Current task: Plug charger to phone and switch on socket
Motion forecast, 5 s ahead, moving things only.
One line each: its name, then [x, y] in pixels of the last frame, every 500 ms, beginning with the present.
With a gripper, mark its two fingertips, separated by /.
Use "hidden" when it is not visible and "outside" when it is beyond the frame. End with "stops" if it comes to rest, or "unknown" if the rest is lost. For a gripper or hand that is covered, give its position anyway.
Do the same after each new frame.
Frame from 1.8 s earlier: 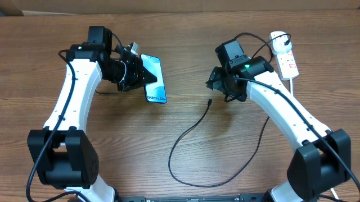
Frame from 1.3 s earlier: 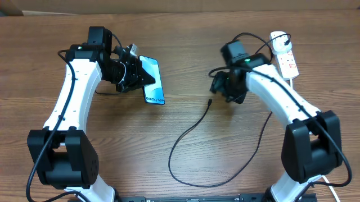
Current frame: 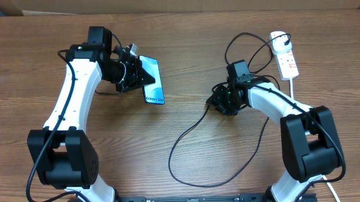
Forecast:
Galaxy smartphone: [152, 80] [152, 80] [152, 80] [152, 80] [152, 80] [152, 80] [152, 80] [153, 79] [155, 73] [159, 62] [160, 60]
black charger cable plug: [210, 102] [210, 102] [210, 102] [210, 102] [210, 102] [210, 102] [210, 102] [209, 102] [203, 102] [194, 103] [190, 105]
robot's left gripper: [153, 82]/[153, 82] [153, 82]/[153, 82] [153, 82]/[153, 82] [153, 82]/[153, 82] [153, 82]/[153, 82] [153, 82]/[153, 82] [153, 82]/[153, 82] [153, 82]/[153, 82] [163, 73]/[163, 73] [163, 61]/[163, 61] [162, 60]/[162, 60]
robot's right gripper: [209, 103]/[216, 109] [206, 105]/[213, 109] [207, 104]/[213, 108] [206, 104]/[211, 107] [208, 106]/[210, 108] [208, 106]/[210, 107] [209, 105]/[210, 106] [210, 105]/[210, 105] [203, 108]/[203, 108] [193, 110]/[193, 110] [187, 116]/[187, 116]

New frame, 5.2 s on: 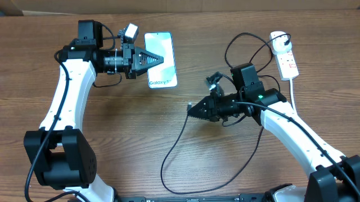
black charger cable plug: [190, 107] [215, 111] [214, 111] [214, 111] [214, 111] [214, 111] [214, 110] [212, 110] [203, 107] [195, 105] [186, 106]
robot's right gripper: [191, 113]/[191, 113] [223, 116]/[223, 116] [219, 110]/[226, 116] [213, 114]/[219, 120] [209, 114]/[212, 117] [211, 113]/[214, 116] [212, 114]/[214, 116] [213, 114]/[213, 114] [210, 108]/[210, 108] [194, 113]/[194, 113] [182, 119]/[182, 119]

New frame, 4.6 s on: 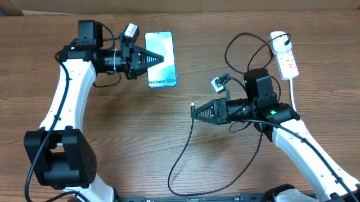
Galaxy smartphone: [161, 59] [166, 62] [171, 64] [172, 64] [172, 65] [174, 65] [174, 65] [174, 65] stops
black charger cable plug: [193, 107] [185, 106] [178, 104] [177, 100] stops
robot's left gripper: [163, 59]/[163, 59] [169, 62]/[169, 62] [173, 63]/[173, 63] [174, 64]/[174, 64] [175, 65]/[175, 65] [176, 65]/[176, 65] [176, 65]/[176, 65] [176, 65]/[176, 65] [177, 65]/[177, 65] stops
robot's right gripper: [193, 115]/[193, 115] [180, 120]/[180, 120] [178, 113]/[178, 113] [178, 108]/[178, 108] [178, 108]/[178, 108] [175, 108]/[175, 108] [175, 107]/[175, 107] stops

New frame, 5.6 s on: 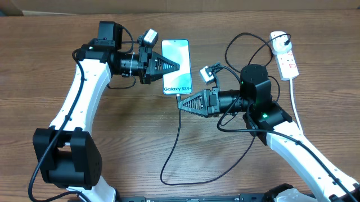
Galaxy smartphone: [177, 67] [178, 68] [177, 69] [170, 69] [169, 73] [183, 81] [181, 82] [181, 83] stops
black charger cable plug: [178, 98] [179, 99] [178, 99] [174, 98] [174, 100] [186, 105] [185, 105] [184, 105] stops
robot's left gripper: [179, 68]/[179, 68] [182, 70]/[182, 70] [183, 71]/[183, 71] [170, 70]/[170, 70] [171, 77]/[171, 77] [185, 83]/[185, 83] [183, 84]/[184, 83] [180, 84]/[183, 83] [175, 87]/[182, 84] [169, 89]/[178, 85] [152, 87]/[161, 82]
robot's right gripper: [180, 105]/[180, 105] [180, 105]/[180, 105] [181, 97]/[183, 99] [180, 98]/[186, 104] [182, 99]/[192, 106] [183, 101]/[194, 108] [183, 101]/[195, 107] [183, 101]/[195, 107] [183, 100]/[196, 107] [184, 103]/[198, 110] [189, 107]/[205, 115]

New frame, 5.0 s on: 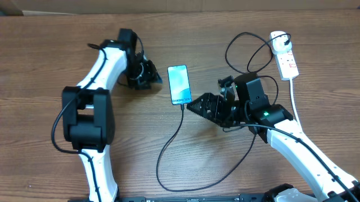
robot's left gripper: [152, 87]/[161, 82] [121, 73]/[136, 69] [97, 142]/[129, 142] [100, 152]/[132, 151] stops
robot's right gripper: [189, 107]/[205, 115] [216, 106]/[241, 114] [231, 109]/[258, 117] [290, 51]/[318, 70] [304, 44]/[326, 60] [301, 52]/[323, 66] [296, 55]/[317, 68] [295, 54]/[315, 68] [293, 54]/[313, 67] stops

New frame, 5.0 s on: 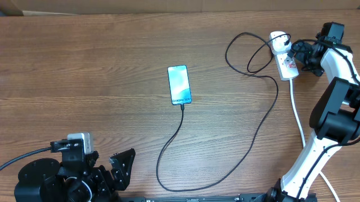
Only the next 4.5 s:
robot's right gripper: [291, 53]/[311, 66] [291, 53]/[311, 66] [291, 53]/[311, 66] [291, 53]/[311, 66] [290, 54]/[310, 67] [290, 54]/[310, 67] [311, 47]/[334, 72] [275, 92]/[304, 109] [272, 120]/[300, 140] [273, 116]/[302, 133]

